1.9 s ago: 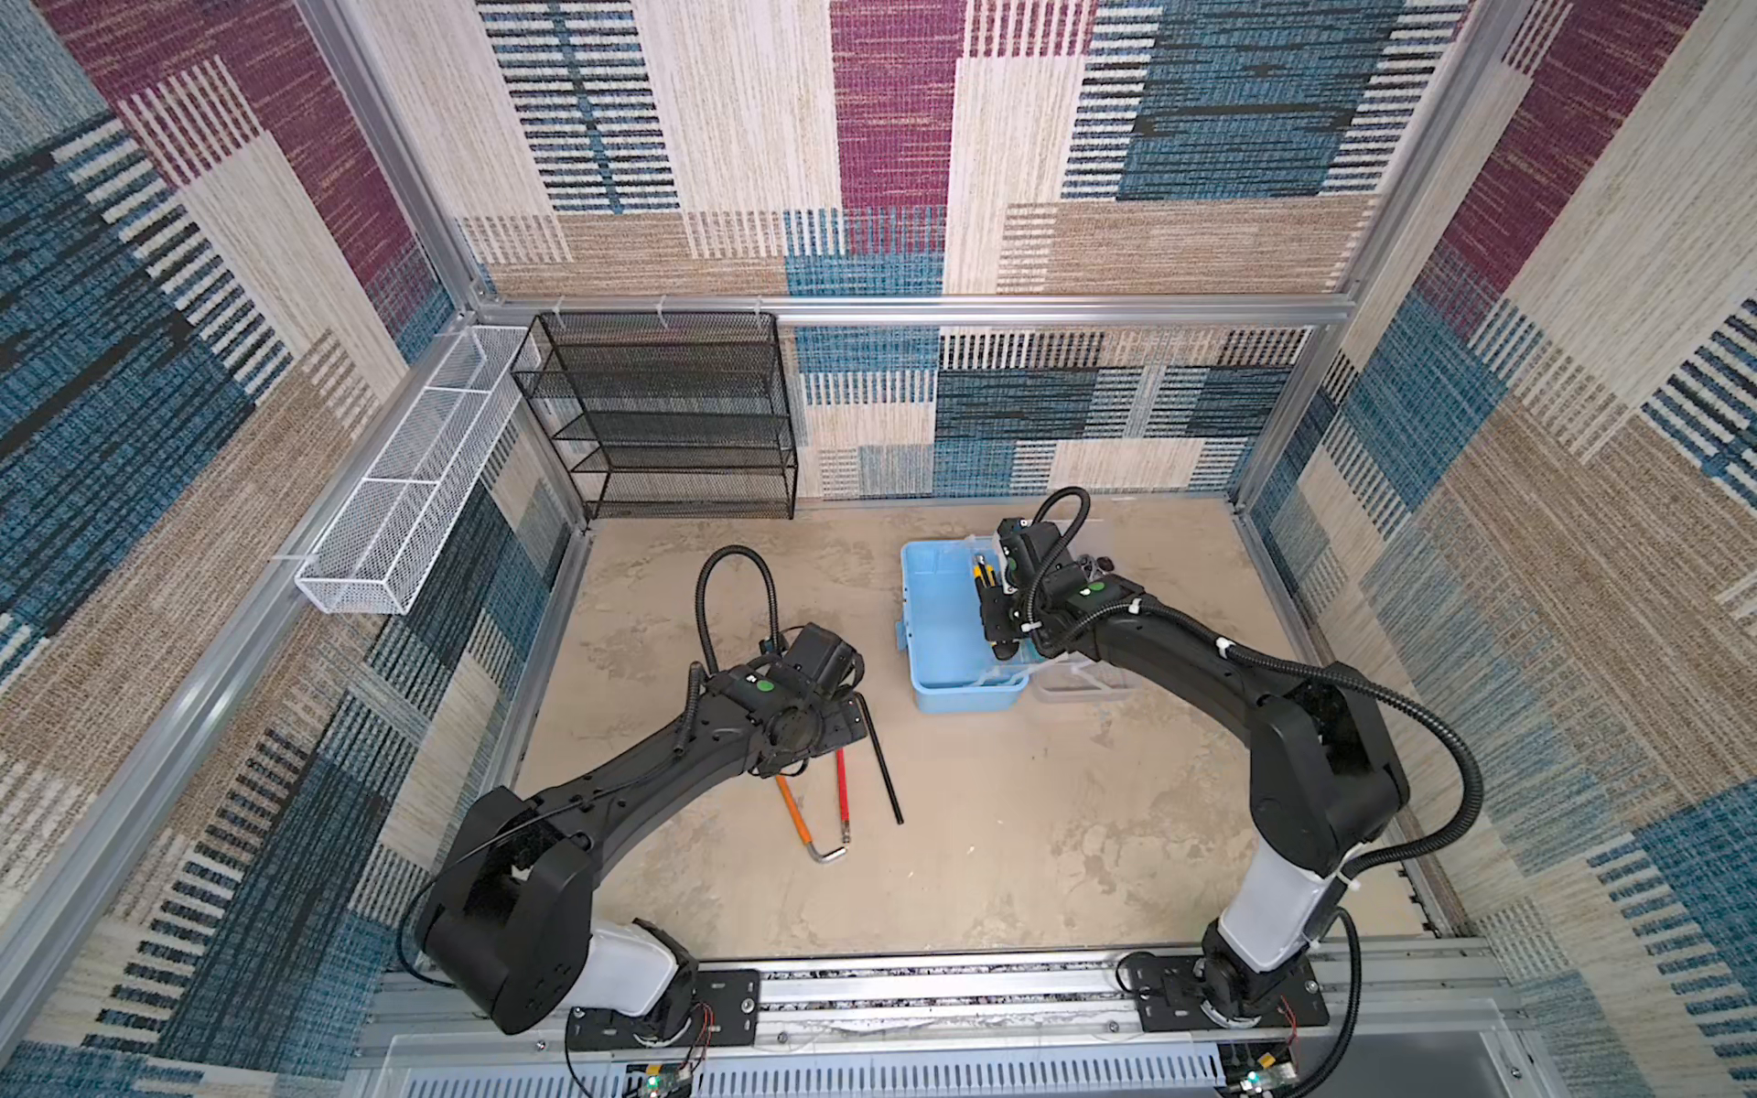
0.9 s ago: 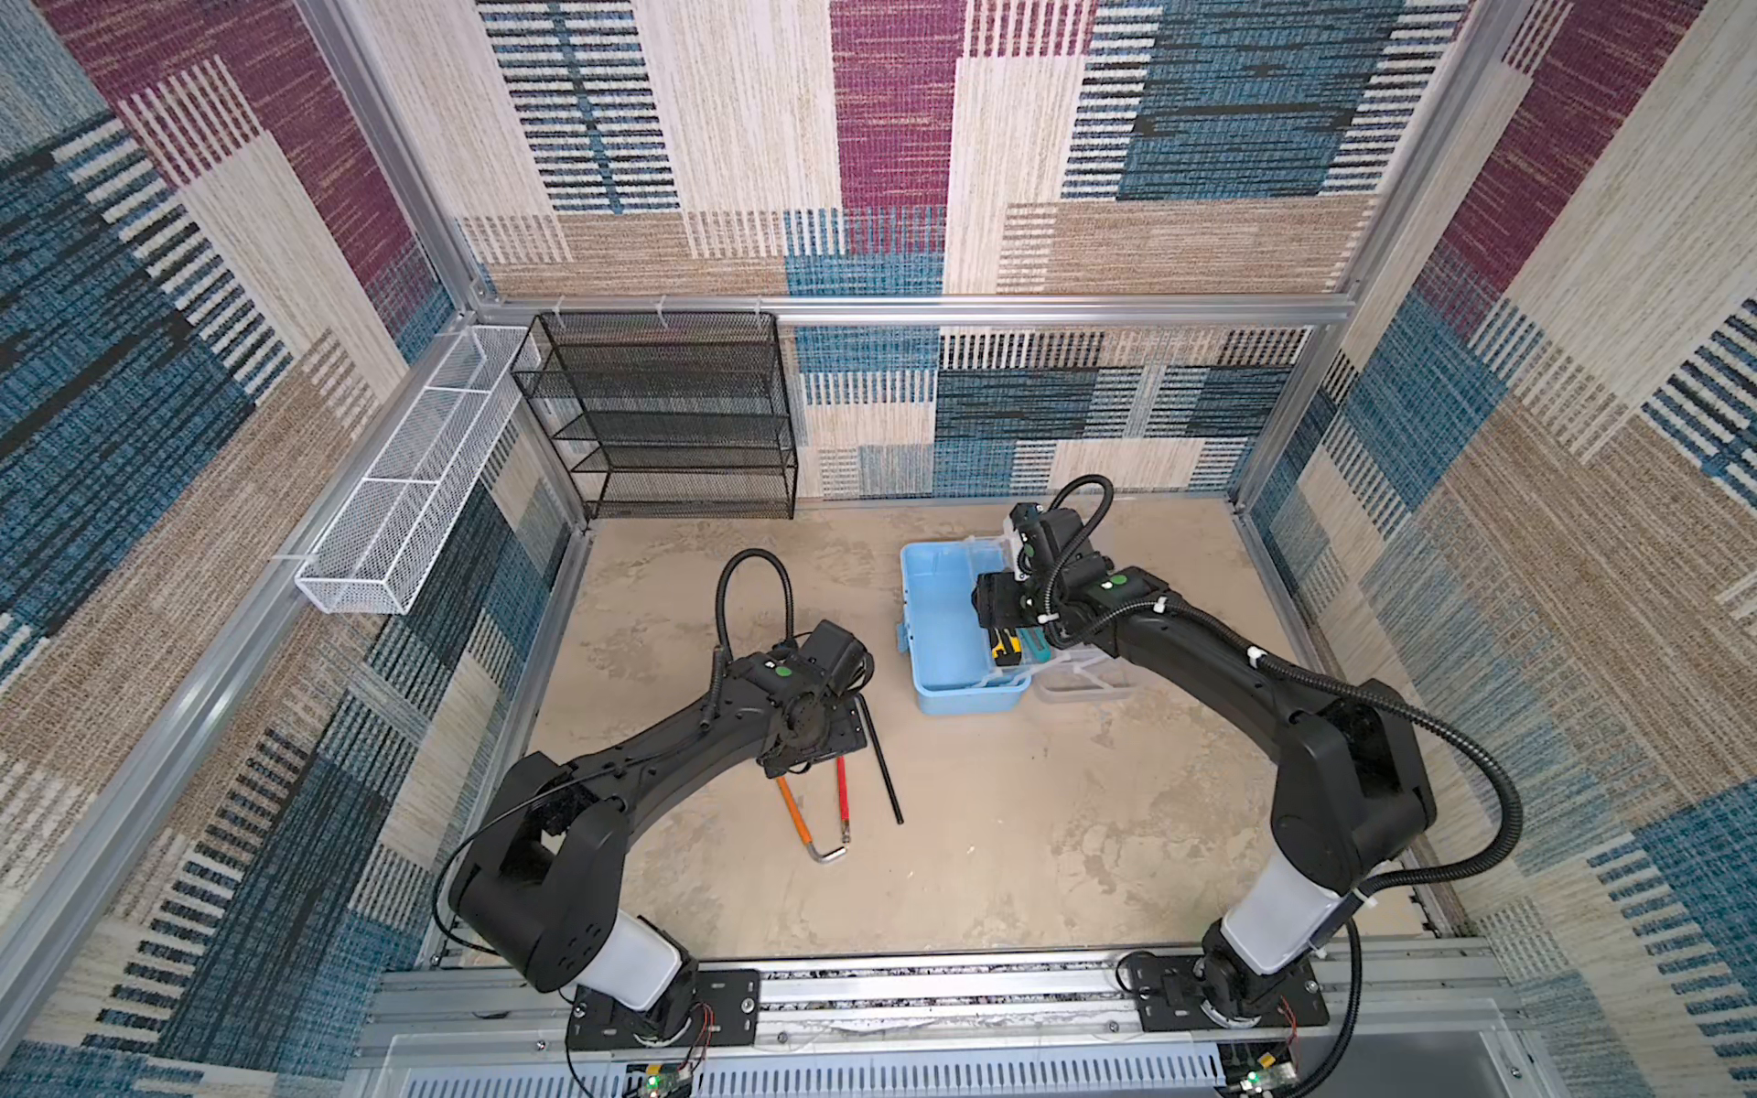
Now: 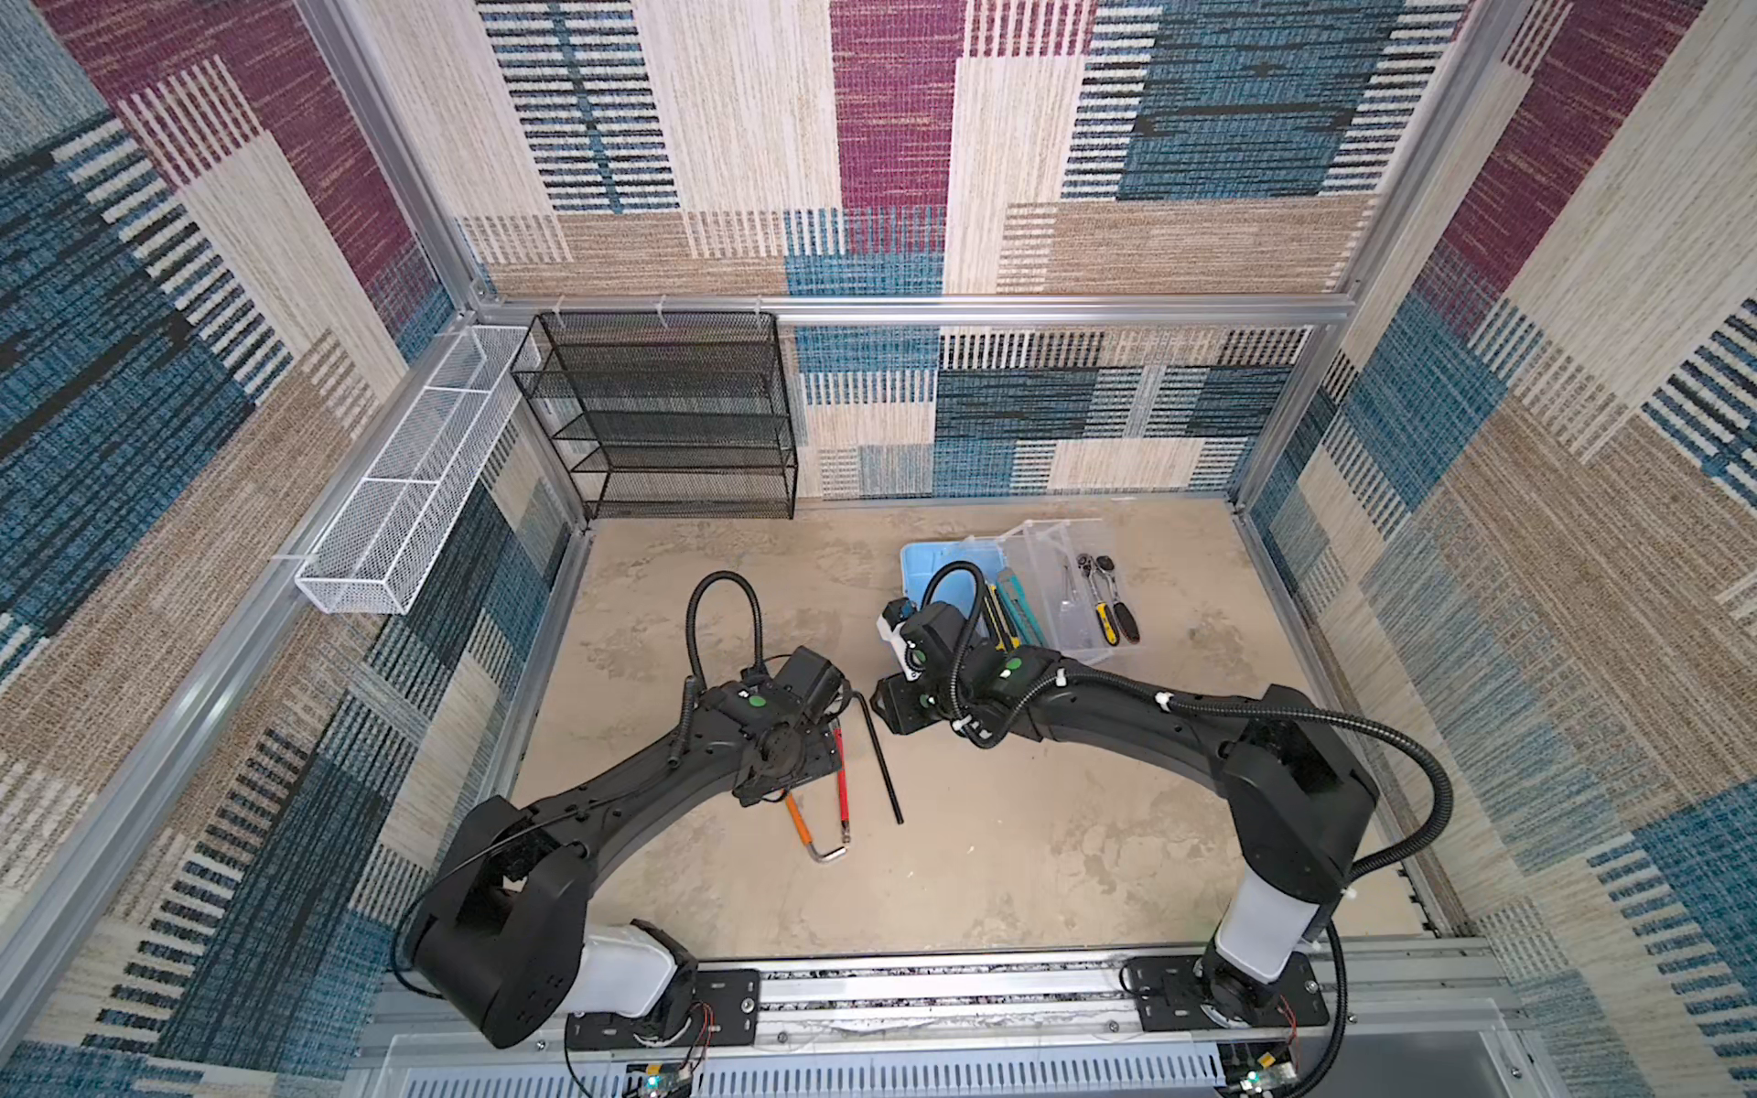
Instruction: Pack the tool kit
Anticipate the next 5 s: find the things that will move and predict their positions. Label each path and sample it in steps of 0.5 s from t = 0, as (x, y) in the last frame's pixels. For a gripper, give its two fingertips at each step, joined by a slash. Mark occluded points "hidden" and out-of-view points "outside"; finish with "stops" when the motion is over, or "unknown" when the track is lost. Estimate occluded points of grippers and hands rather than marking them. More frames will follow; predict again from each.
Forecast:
black hex key: (876, 755) (876, 755) (877, 754) (888, 752) (890, 743) (882, 701) (894, 632) (942, 615) (944, 619) stops
robot's left gripper: (764, 781)/(820, 758) (747, 800)/(803, 772) (745, 799)/(800, 772) (742, 797)/(797, 772) (744, 794)/(799, 770) (745, 794)/(799, 771) (770, 777)/(824, 757) (795, 764)/(844, 750) (817, 766)/(856, 755) (827, 762)/(861, 753) (831, 763)/(861, 755)
robot's right gripper: (873, 703)/(901, 693) (864, 739)/(885, 729) (867, 743)/(881, 735) (878, 734)/(880, 733) (884, 729)/(887, 728) (872, 692)/(875, 692) (894, 613)/(898, 613) (940, 602)/(943, 602) stops

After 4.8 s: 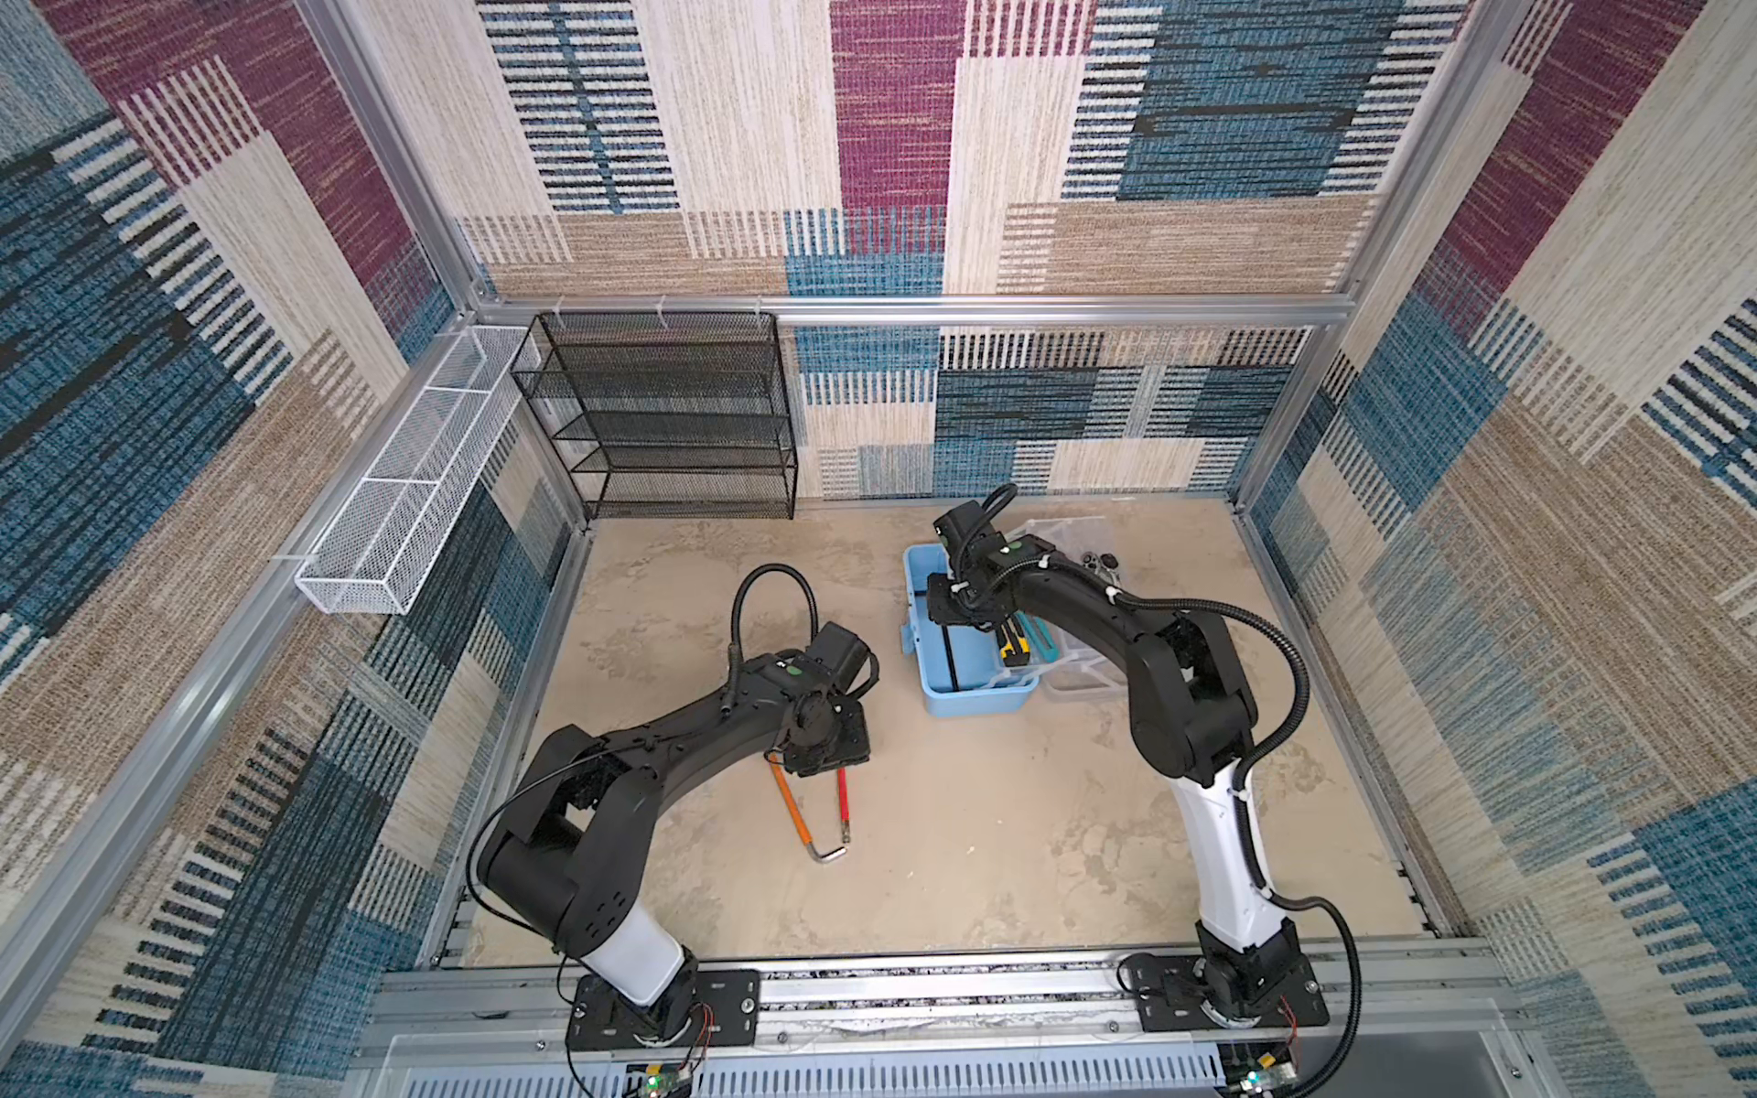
red hex key: (840, 777) (840, 777) (840, 777) (837, 777) (845, 771) (863, 744) (898, 679) (934, 635) (949, 637) stops
robot's left gripper: (830, 762)/(861, 755) (836, 765)/(859, 759) (834, 774)/(855, 770) (837, 783)/(844, 782) (845, 775)/(851, 774) (856, 757)/(862, 756) (896, 674)/(903, 673) (937, 629)/(943, 628) (947, 641)/(952, 640) stops
robot's right gripper: (938, 609)/(951, 609) (926, 591)/(955, 593) (923, 580)/(948, 581) (936, 584)/(964, 583) (959, 596)/(994, 593) (968, 598)/(1017, 586) (1003, 586)/(1058, 573) (1038, 577)/(1093, 570) (1050, 580)/(1107, 575) stops

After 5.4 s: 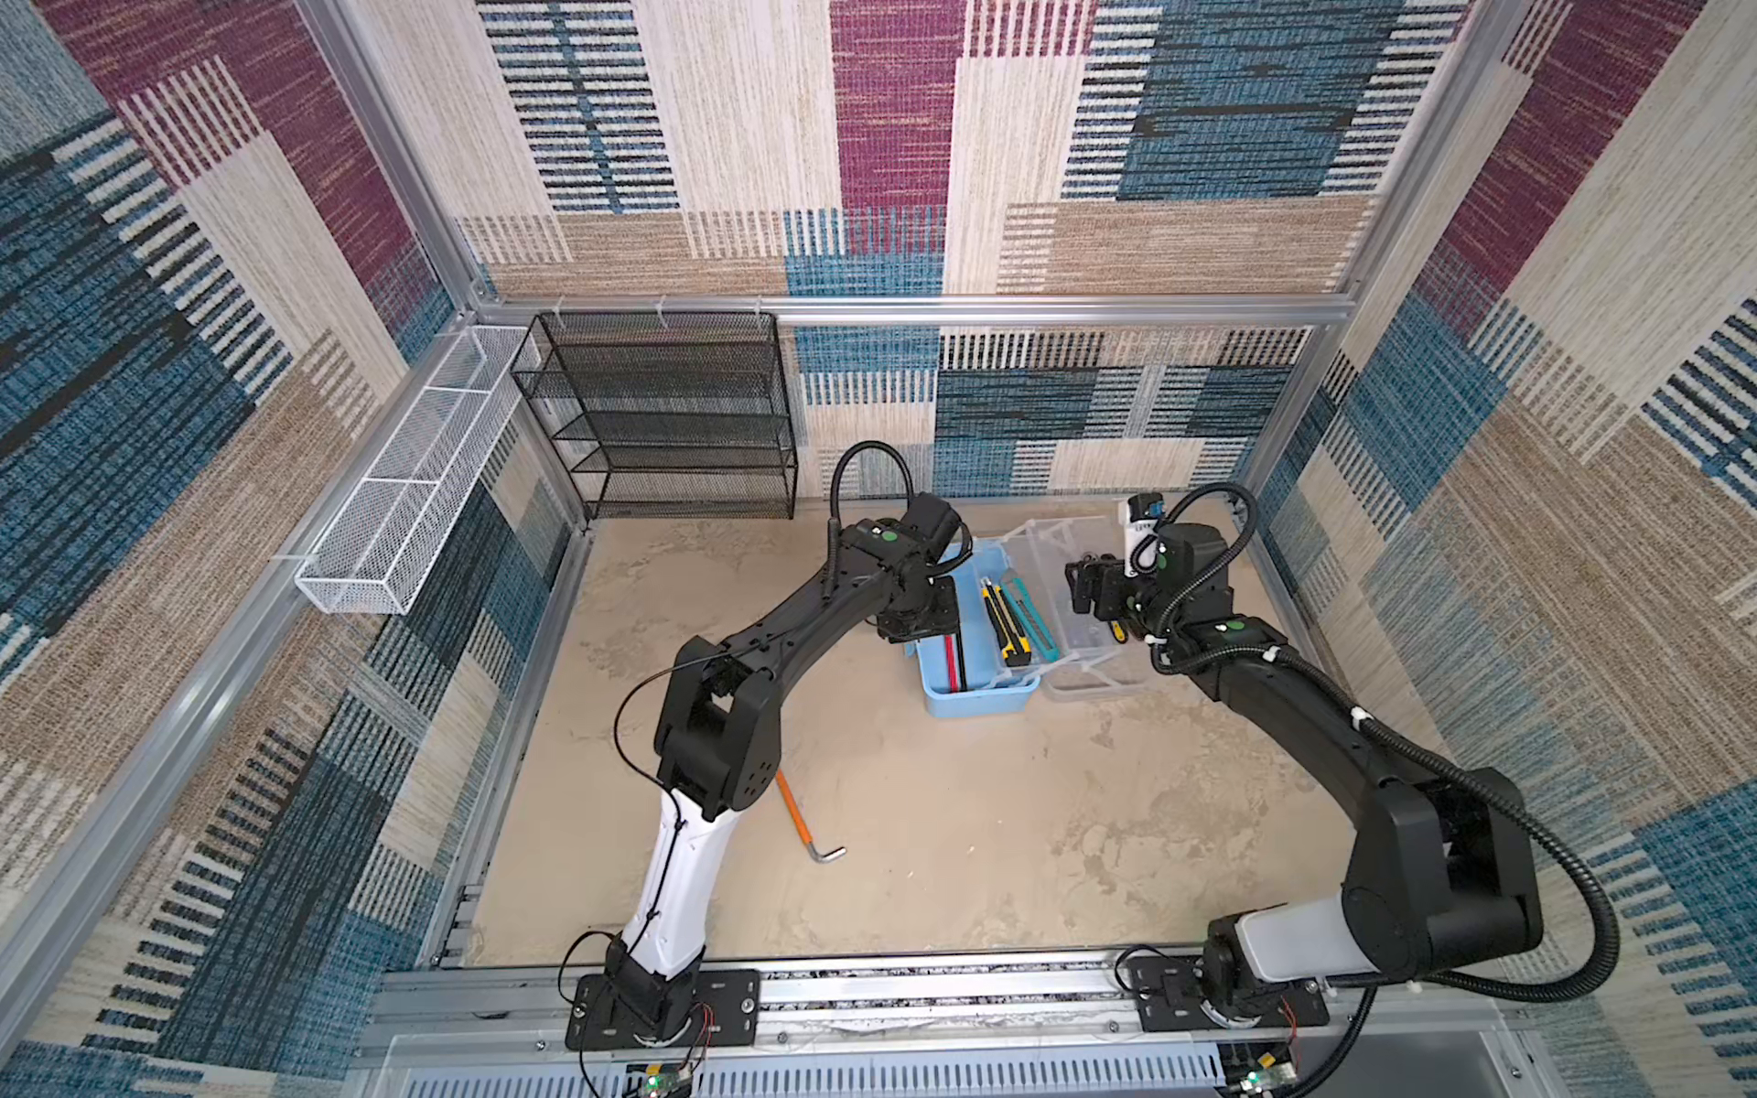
orange hex key: (793, 802) (793, 802) (793, 802) (799, 802) (819, 786) (848, 758) (880, 698) (941, 622) (958, 623) (956, 628) (975, 637)
robot's left gripper: (920, 634)/(952, 629) (825, 710)/(874, 696) (775, 787)/(832, 765) (790, 802)/(820, 789) (808, 792)/(813, 791) (844, 763)/(850, 761) (872, 684)/(878, 682) (947, 592)/(953, 591) (941, 618)/(947, 617) (944, 621)/(958, 618) (931, 603)/(967, 597)
robot's right gripper: (1068, 568)/(1126, 565) (1077, 567)/(1136, 565) (1084, 570)/(1142, 569) (1088, 564)/(1147, 564) (1116, 562)/(1176, 567) (1122, 571)/(1173, 580) (1111, 575)/(1159, 584) (1100, 576)/(1143, 583) stops

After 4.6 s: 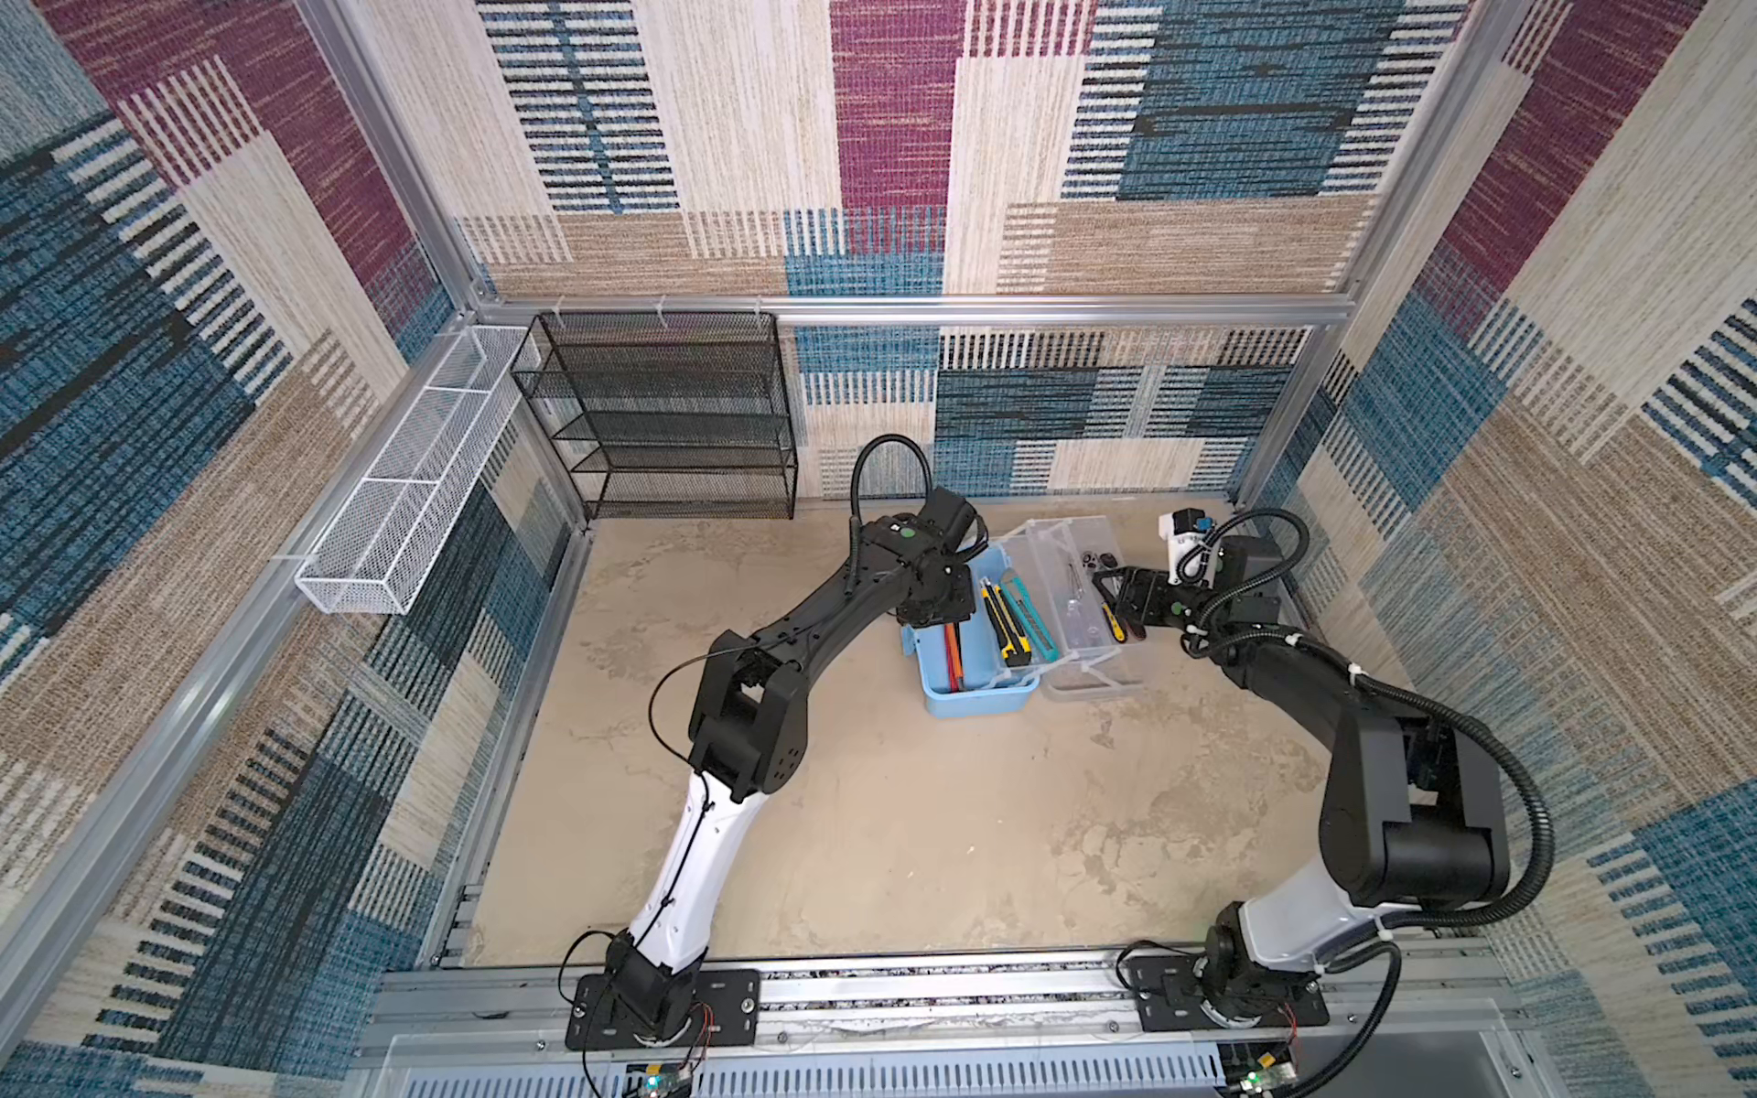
yellow and black utility knife: (1005, 623) (1005, 623) (1005, 623) (1005, 623) (998, 625) (990, 624) (980, 621) (973, 622) stops
robot's left gripper: (940, 617)/(964, 613) (926, 601)/(963, 594) (902, 628)/(939, 623) (902, 640)/(937, 634) stops
robot's right gripper: (1096, 576)/(1138, 581) (1094, 574)/(1134, 579) (1087, 574)/(1124, 577) (1088, 575)/(1122, 578) (1085, 571)/(1114, 575) (1084, 568)/(1111, 574) (1060, 557)/(1084, 562) (1047, 558)/(1073, 563) (1036, 557)/(1063, 561) stops

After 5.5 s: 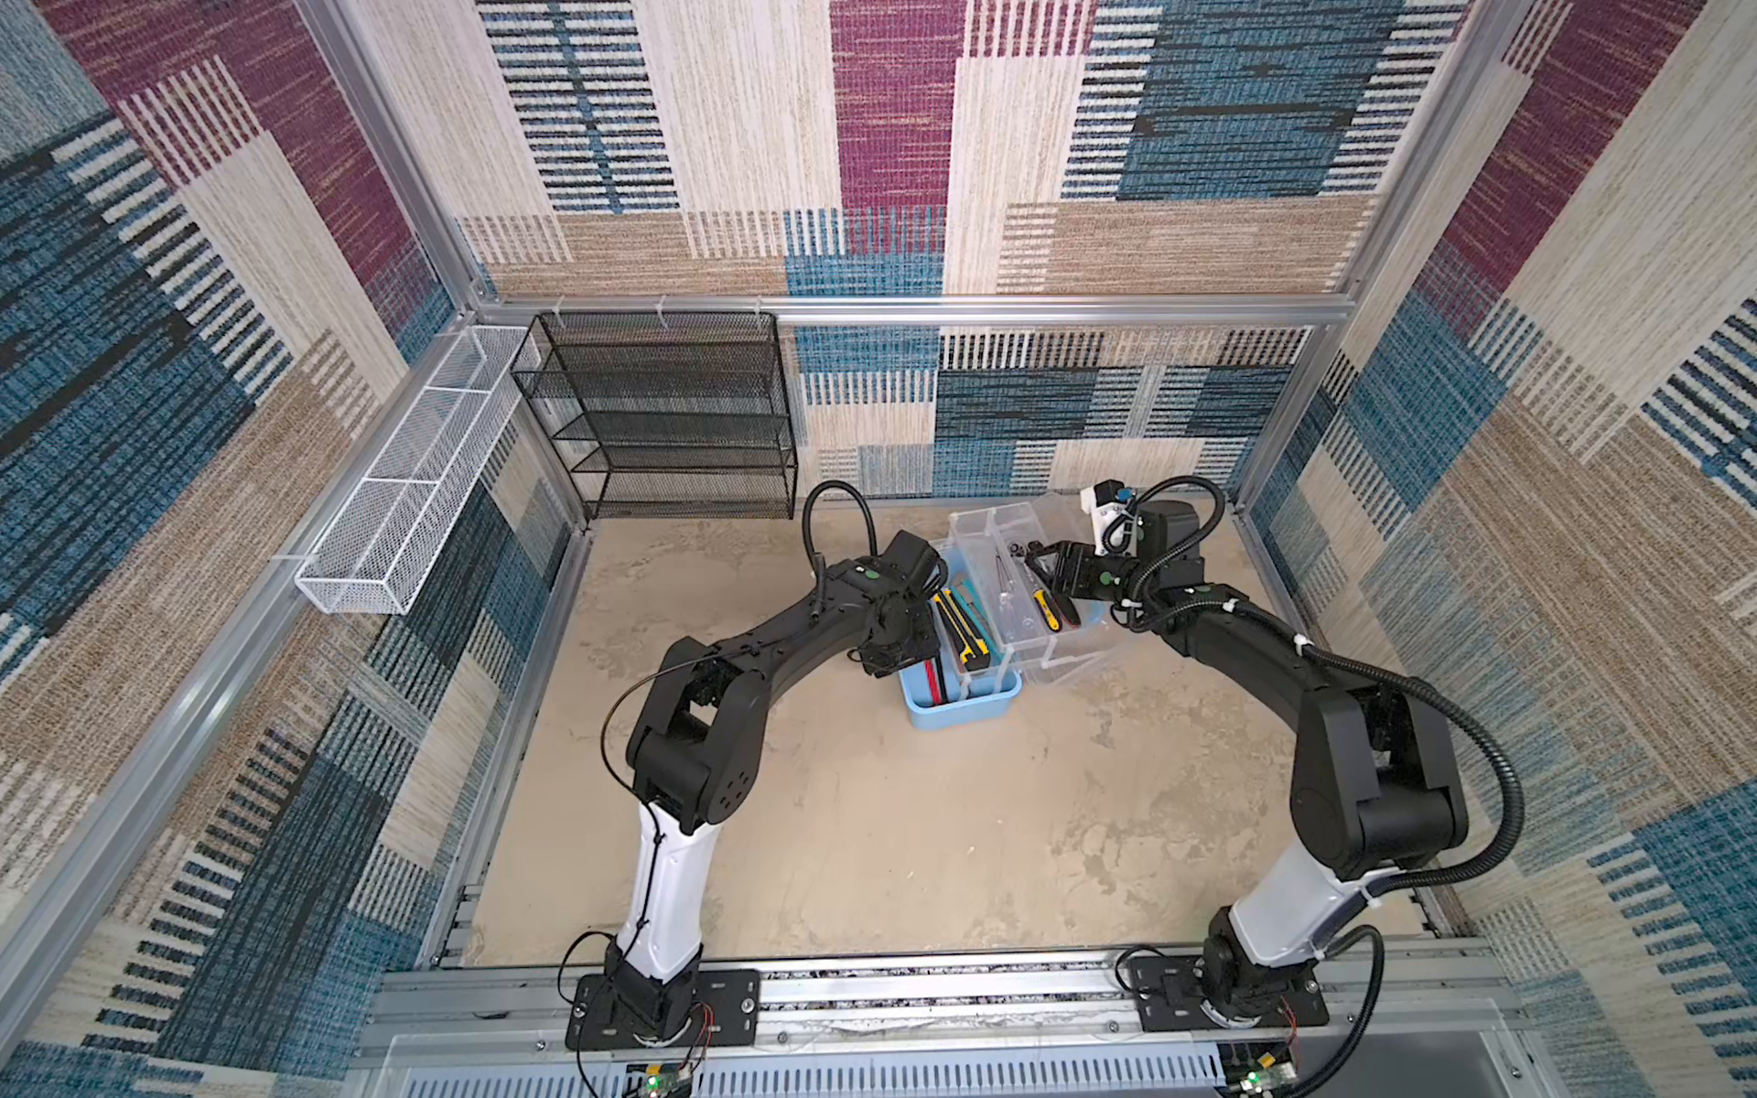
blue toolbox with clear lid: (997, 612) (993, 609) (983, 609) (983, 609) (983, 609) (983, 609) (982, 609) (979, 609) (970, 614) (954, 631) (948, 654)
yellow and black utility knife: (958, 629) (952, 632) (947, 637) (947, 637) (947, 637) (947, 637) (946, 638) (944, 640) (937, 644) (924, 660) (923, 678)
robot's left gripper: (901, 665)/(930, 653) (901, 667)/(930, 655) (882, 673)/(915, 658) (869, 644)/(900, 628) (938, 588)/(956, 579) (949, 592)/(959, 587) (950, 596)/(956, 593) (945, 600)/(949, 598) (937, 605)/(941, 602) (910, 640)/(915, 638) (892, 658)/(904, 652)
robot's right gripper: (1024, 557)/(1051, 561) (1010, 559)/(1037, 562) (1004, 564)/(1031, 566) (1003, 565)/(1030, 567) (1003, 565)/(1030, 566) (1003, 563)/(1030, 565) (1000, 562)/(1028, 562) (995, 561)/(1027, 560) (999, 534)/(1035, 530) (1010, 522)/(1055, 514) (999, 553)/(1038, 545)

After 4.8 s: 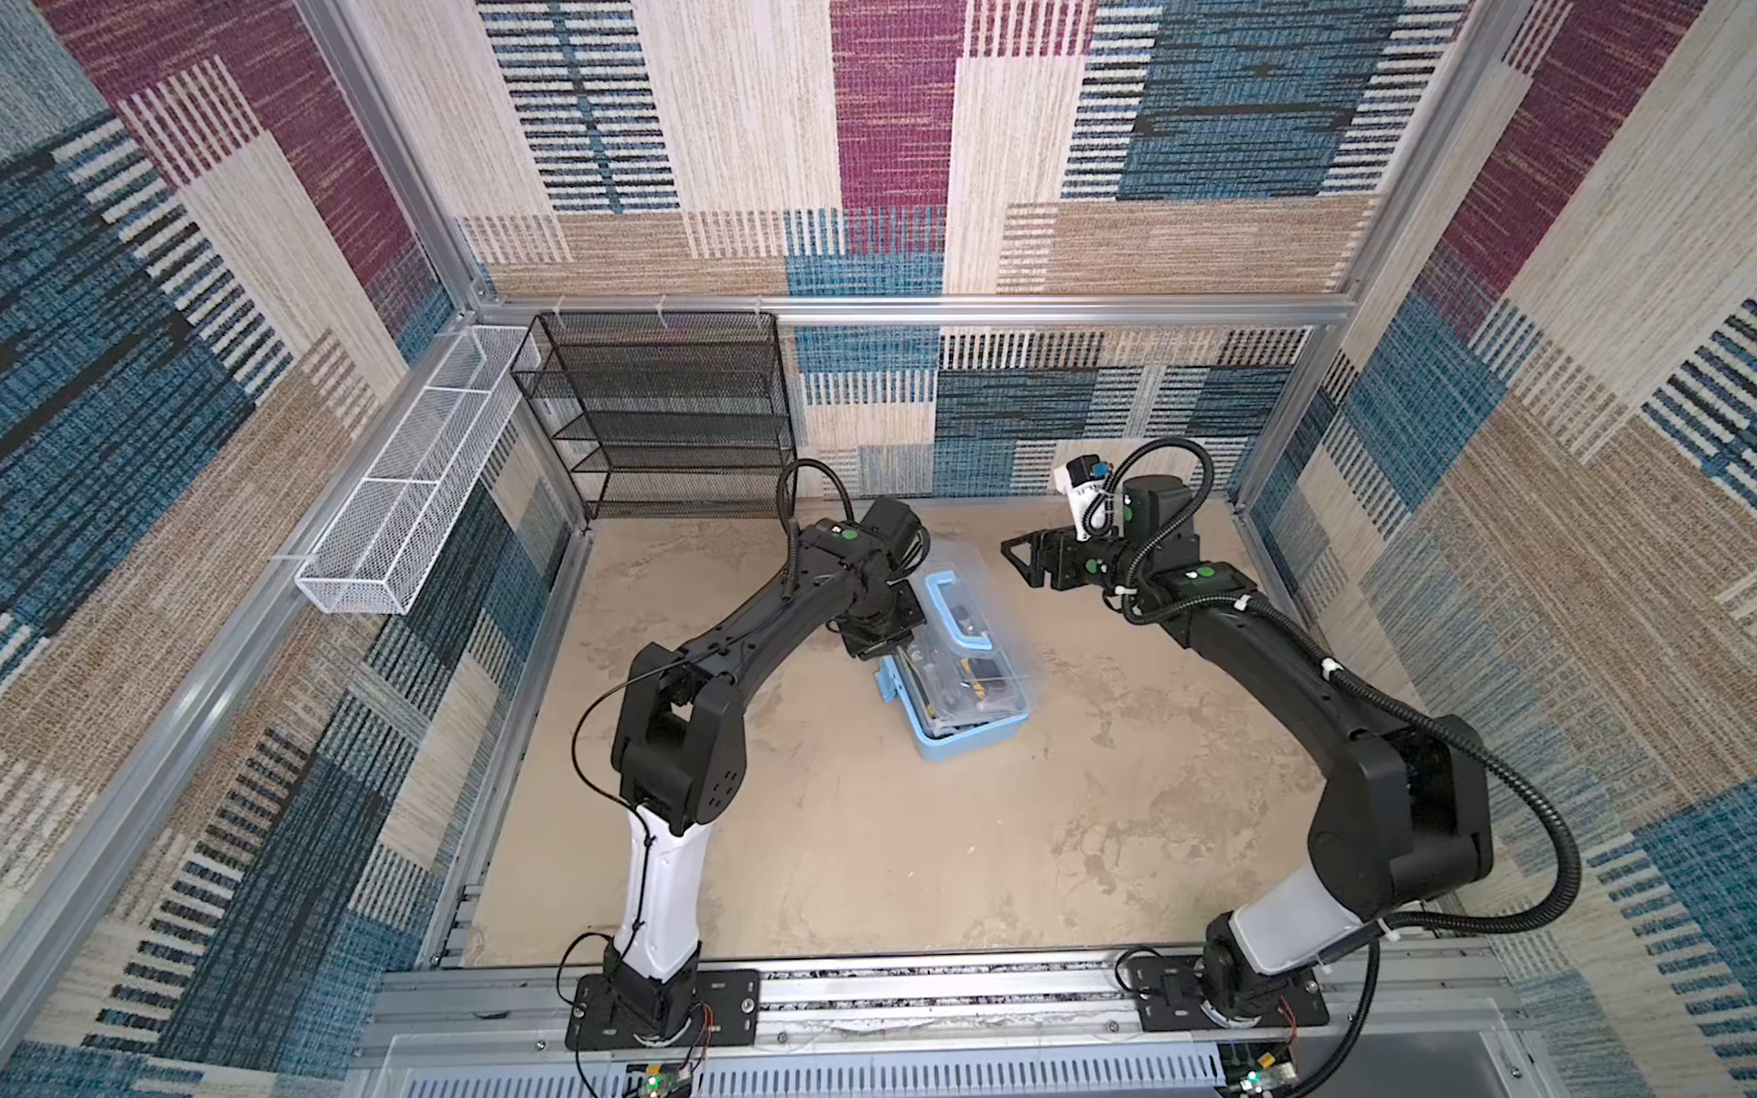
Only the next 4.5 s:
blue toolbox with clear lid: (947, 653) (950, 656) (981, 648) (995, 644) (1000, 643) (996, 645) (994, 648) (1000, 654) stops
yellow and black utility knife: (922, 678) (925, 678) (954, 668) (968, 663) (975, 662) (974, 667) (972, 670) (978, 676) stops
black hex key: (925, 678) (928, 678) (955, 670) (968, 666) (975, 665) (974, 670) (972, 673) (978, 679) stops
red hex key: (920, 686) (922, 686) (949, 678) (963, 674) (970, 673) (969, 678) (967, 681) (973, 687) stops
robot's left gripper: (899, 650)/(906, 647) (884, 674)/(894, 670) (915, 664)/(923, 661) (942, 655)/(953, 652) (914, 674)/(947, 671) (886, 696)/(935, 697) (876, 721)/(929, 726) (888, 726)/(943, 740) (901, 723)/(957, 742) (906, 710)/(962, 729)
robot's right gripper: (1003, 546)/(1044, 539) (995, 566)/(1033, 558) (983, 586)/(1028, 573) (984, 597)/(1033, 581) (988, 612)/(1034, 596) (987, 617)/(1028, 600) (988, 619)/(1029, 603) (992, 624)/(1034, 608) stops

